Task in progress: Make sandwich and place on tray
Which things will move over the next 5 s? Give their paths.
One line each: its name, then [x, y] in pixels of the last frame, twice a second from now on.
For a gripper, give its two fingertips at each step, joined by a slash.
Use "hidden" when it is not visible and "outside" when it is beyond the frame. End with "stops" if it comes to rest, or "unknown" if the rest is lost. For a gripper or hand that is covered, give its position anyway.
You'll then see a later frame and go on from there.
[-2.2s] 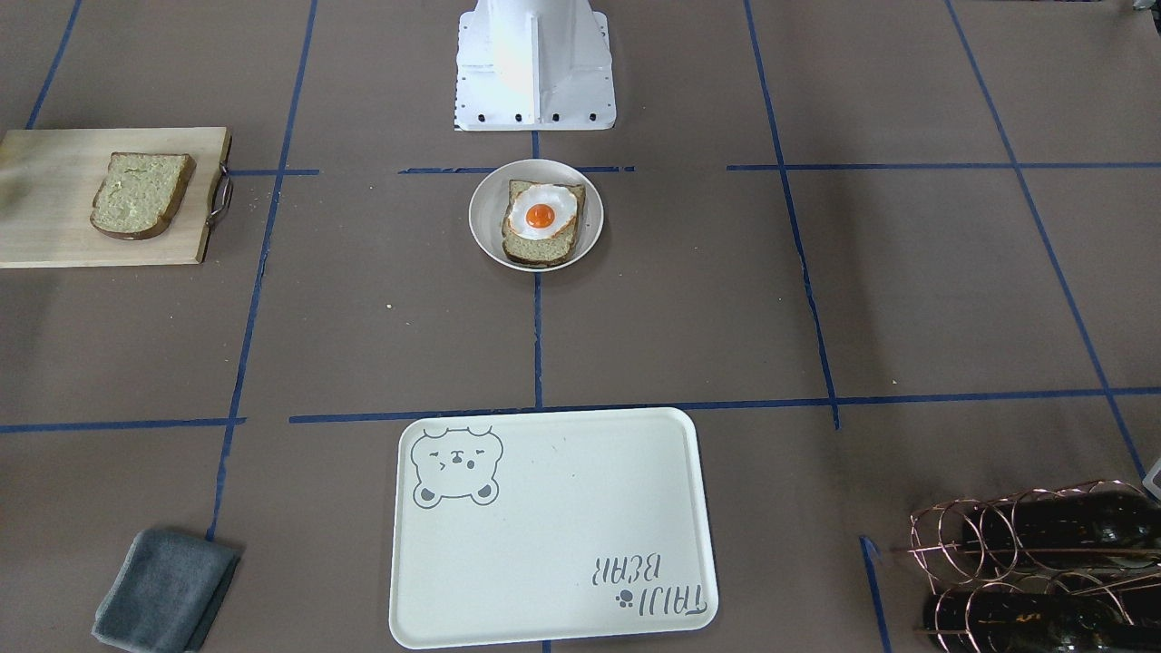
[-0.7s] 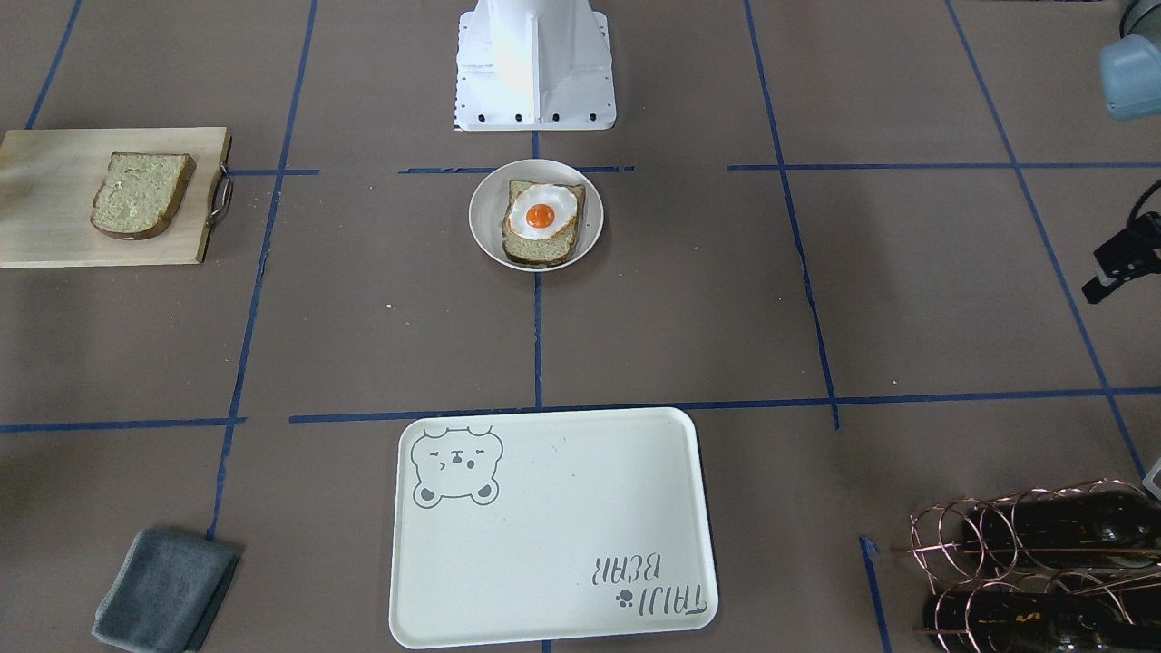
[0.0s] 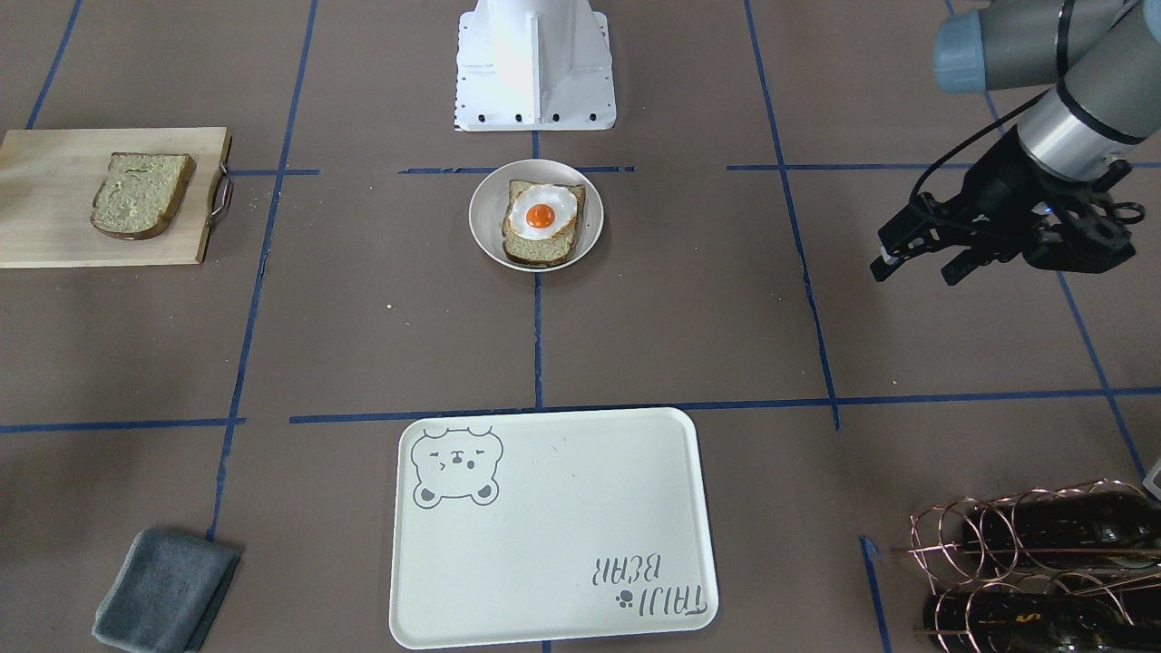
plain bread slice: [142, 194] [142, 194] [142, 194] [142, 194] [142, 194] [139, 194] [133, 193] [136, 195] [163, 191] [252, 199] [343, 207]
robot's left gripper: [939, 280]/[874, 275] [849, 267]/[785, 265] [809, 262]/[747, 262] [795, 259]/[733, 258] [793, 259]/[732, 258] [793, 259]/[732, 258] [793, 259]/[732, 258] [797, 262]/[735, 262] stops
robot's right gripper: outside [35, 247]/outside [82, 210]/[19, 212] [103, 190]/[43, 192] [130, 192]/[71, 193] [129, 194]/[84, 195] [117, 197]/[98, 197] [114, 197]/[107, 197] [128, 190]/[122, 190] [181, 182]/[178, 183] [309, 203]/[306, 204]

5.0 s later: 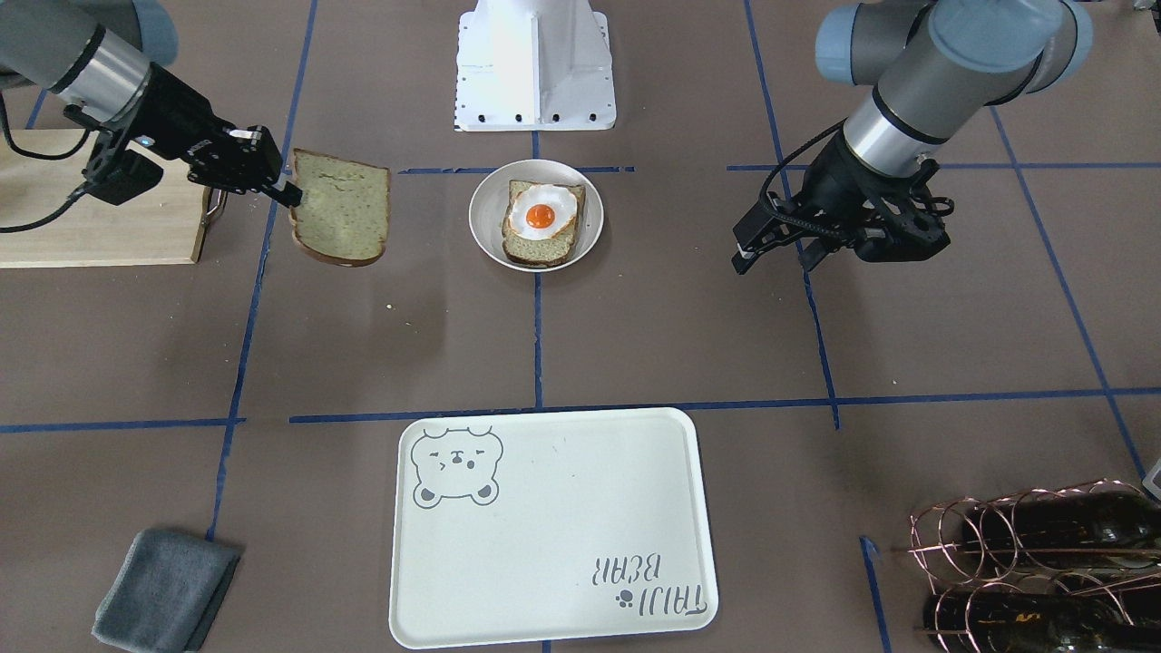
plain bread slice: [339, 207] [428, 201] [516, 195] [536, 197] [537, 201] stops
robot's left gripper: [800, 267]/[739, 268] [802, 269]/[742, 271] [804, 271]/[744, 274] [804, 275]/[744, 278] [797, 283]/[738, 285] [742, 267]/[683, 268] [672, 244]/[618, 246] [637, 231]/[593, 233] [616, 224]/[590, 225] [609, 221]/[588, 222] [599, 219]/[586, 219]
robot's right gripper: [303, 202]/[300, 203] [439, 199]/[436, 200] [498, 189]/[495, 190] [513, 200]/[510, 201] [515, 206]/[486, 216] [477, 226]/[424, 234] [418, 232]/[356, 235] [377, 231]/[308, 234] [353, 236]/[283, 239] stops

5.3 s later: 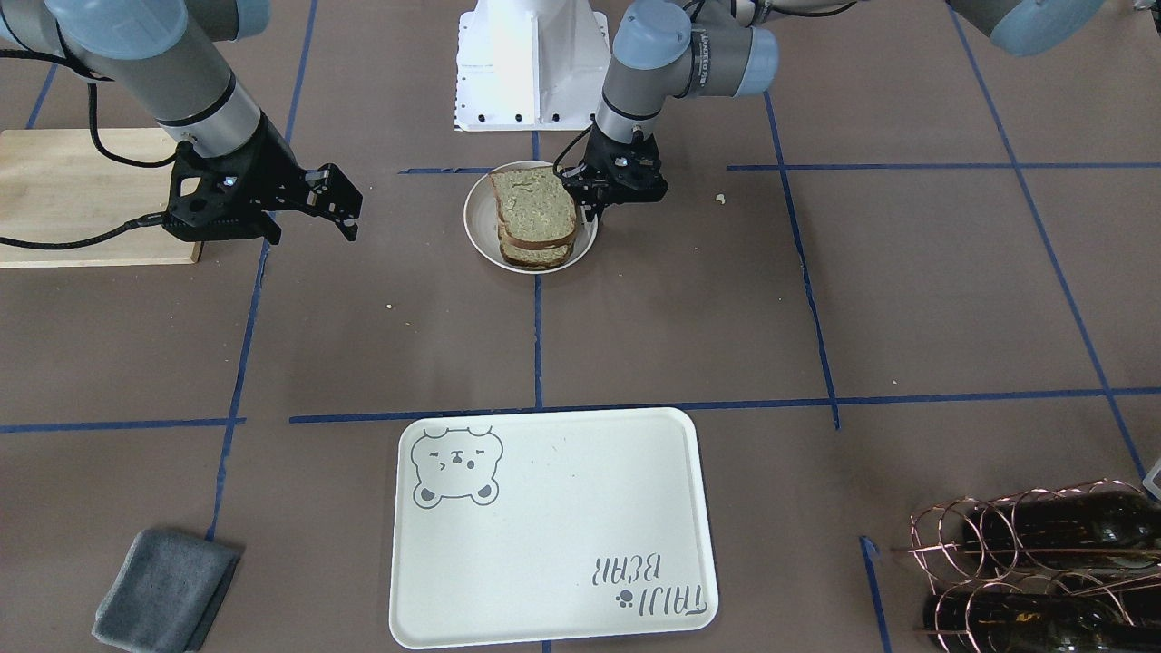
plain bread slice: [535, 207] [522, 205] [518, 210] [521, 240] [531, 341] [551, 443] [560, 501] [555, 509] [550, 517] stops
white shallow bowl: [530, 218] [523, 215] [518, 219] [517, 249] [527, 350] [546, 451] [556, 508] [555, 516] stops
bread slice with fried egg: [537, 223] [529, 222] [525, 226] [527, 255] [539, 353] [557, 450] [565, 506] [564, 513] stops
robot's left gripper: [593, 217]/[589, 218] [586, 208]/[583, 208] [583, 202]/[580, 202] [589, 225]/[587, 226] [587, 309]/[585, 310] [598, 404]/[596, 406] [604, 454]/[603, 456] [601, 454]/[597, 460] [640, 421]/[608, 447] [712, 355]/[664, 377] [807, 297]/[748, 306]
robot's right gripper: [351, 236]/[281, 240] [345, 238]/[275, 241] [297, 248]/[223, 250] [193, 252]/[109, 259] [86, 255]/outside [51, 248]/outside [41, 248]/outside [41, 250]/outside [38, 250]/outside [11, 248]/outside outside

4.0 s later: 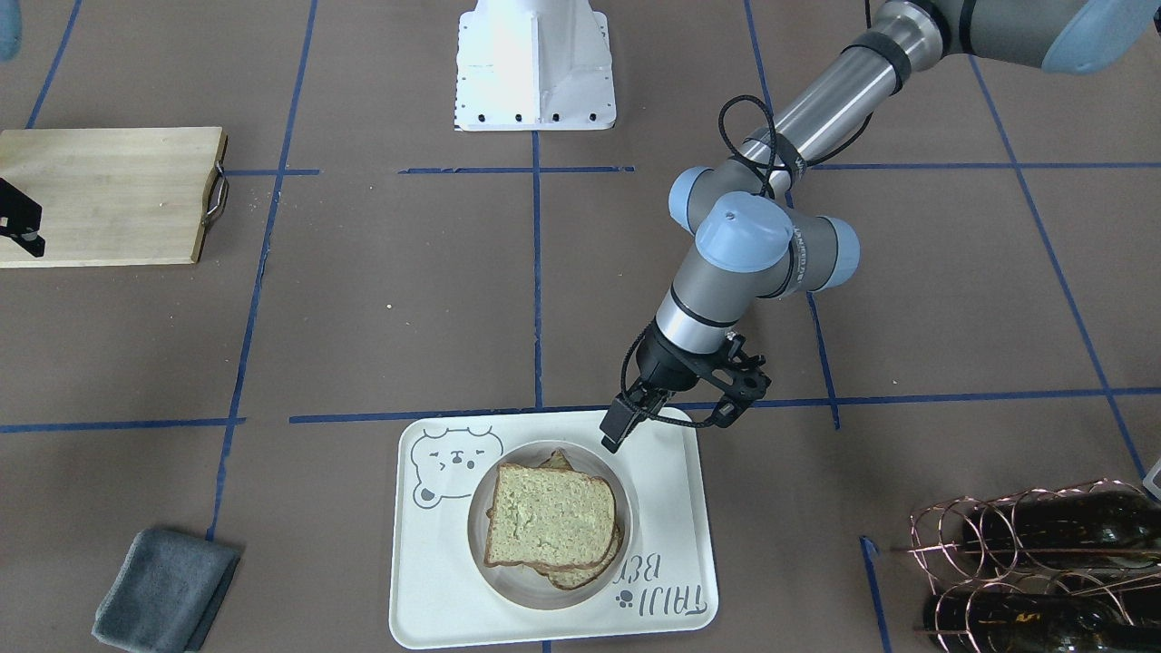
robot's left gripper: [642, 419]/[609, 446] [714, 353]/[665, 375] [810, 297]/[751, 305] [983, 288]/[910, 287] outside/[1111, 272] outside outside stops
robot's right gripper: [38, 250]/outside [9, 248]/outside outside outside outside outside outside outside outside outside outside

